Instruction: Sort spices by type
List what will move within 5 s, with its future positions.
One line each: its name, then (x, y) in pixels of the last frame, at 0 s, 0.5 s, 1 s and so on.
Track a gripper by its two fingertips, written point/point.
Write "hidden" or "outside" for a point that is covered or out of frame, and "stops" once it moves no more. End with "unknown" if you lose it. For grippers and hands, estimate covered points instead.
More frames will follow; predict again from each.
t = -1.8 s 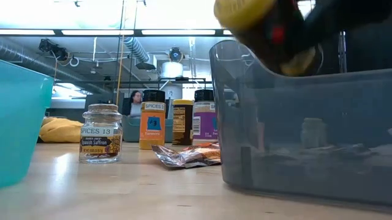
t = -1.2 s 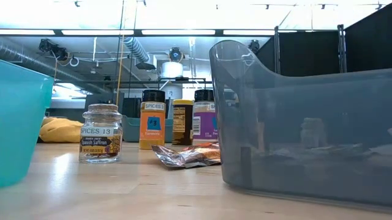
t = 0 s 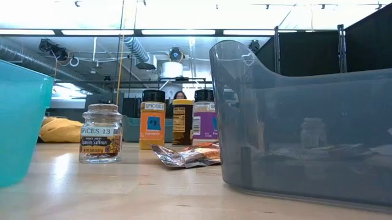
dark spice can with yellow lid: hidden hidden hidden hidden hidden hidden hidden (209, 0) (226, 1) (272, 5) (270, 22)
robot's left gripper: outside outside outside outside outside outside outside outside outside outside (259, 13)/outside

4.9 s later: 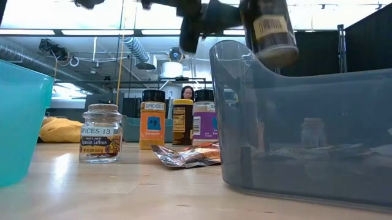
gray translucent plastic bin: (309, 130) (313, 129) (318, 129) (321, 128) (321, 128) (321, 129) (321, 129) (322, 130) (321, 130) (318, 129) (317, 128)
dark spice can with yellow lid: (269, 22) (276, 21) (282, 19) (289, 29) (296, 74) (295, 81) (294, 88) (293, 91) (290, 97) (288, 129) (288, 137)
robot's left gripper: (261, 13)/outside (253, 34)/(269, 6) (260, 40)/(278, 12) (282, 6)/outside (287, 65)/(313, 40) (284, 71)/(310, 48) (281, 72)/(315, 44) (279, 74)/(317, 42) (286, 71)/(325, 33) (304, 65)/(350, 20) outside

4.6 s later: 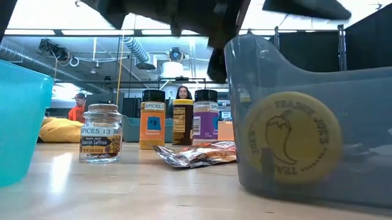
gray translucent plastic bin: (317, 128) (317, 128) (317, 128) (317, 128) (314, 128) (313, 129) (309, 131) (303, 131) stops
dark spice can with yellow lid: (288, 137) (288, 137) (288, 137) (286, 137) (282, 137) (279, 138) (268, 97) (259, 26) (262, 0) (272, 29) (274, 28)
robot's left gripper: (303, 58)/(348, 11) outside outside outside outside outside outside outside outside outside outside
robot's right gripper: outside outside (355, 5)/(289, 21) (343, 105)/(272, 97) (324, 128)/(256, 114) (322, 171)/(256, 153) (297, 138)/(253, 129) outside outside (247, 21)/(248, 44) (249, 17)/(248, 41)

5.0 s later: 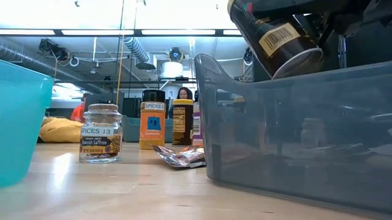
gray translucent plastic bin: (303, 131) (303, 131) (301, 130) (298, 129) (294, 130) (294, 130) (298, 128) (319, 119) (337, 113) (346, 114) (346, 114)
dark spice can with yellow lid: (274, 28) (261, 46) (262, 64) (272, 86) (281, 105) (281, 105) (285, 105) (310, 105) (331, 106) (341, 107) (341, 107)
robot's right gripper: (249, 17)/(248, 41) (232, 31)/(232, 58) (236, 41)/(234, 69) (237, 38)/(234, 73) (238, 31)/(234, 71) outside outside outside outside (365, 14)/(364, 14) (295, 62)/(295, 62)

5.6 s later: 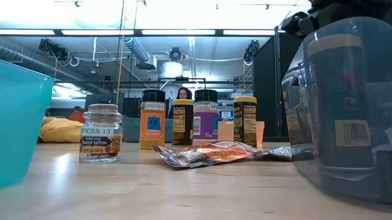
gray translucent plastic bin: (346, 114) (351, 113) (355, 113) stops
dark spice can with yellow lid: (341, 107) (350, 102) (360, 98) (366, 95) stops
dark spice can with yellow lid: (245, 122) (245, 122) (245, 122) (245, 122) (245, 122) (245, 122) (245, 122) (245, 122) (245, 122) (248, 122) (249, 112)
robot's right gripper: (307, 84)/(307, 84) (319, 92)/(319, 92) (344, 78)/(344, 78) (304, 46)/(304, 47) (260, 60)/(257, 59) (252, 79)/(240, 81) (250, 101)/(238, 101) (245, 105)/(233, 105) (242, 104)/(232, 105) (253, 117)/(243, 116) (250, 116)/(242, 115)

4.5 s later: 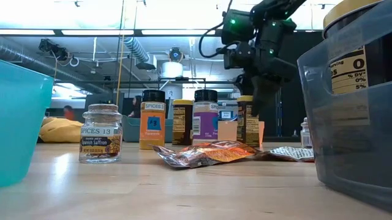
dark spice can with yellow lid: (248, 122) (249, 112) (255, 88) (286, 40) hidden hidden hidden hidden hidden hidden hidden
robot's right gripper: (253, 117)/(243, 116) (250, 116)/(242, 115) (254, 100)/(246, 102) (293, 7)/(279, 28) outside outside outside outside/(388, 61) outside/(372, 60) outside/(346, 29) (229, 28)/(225, 30)

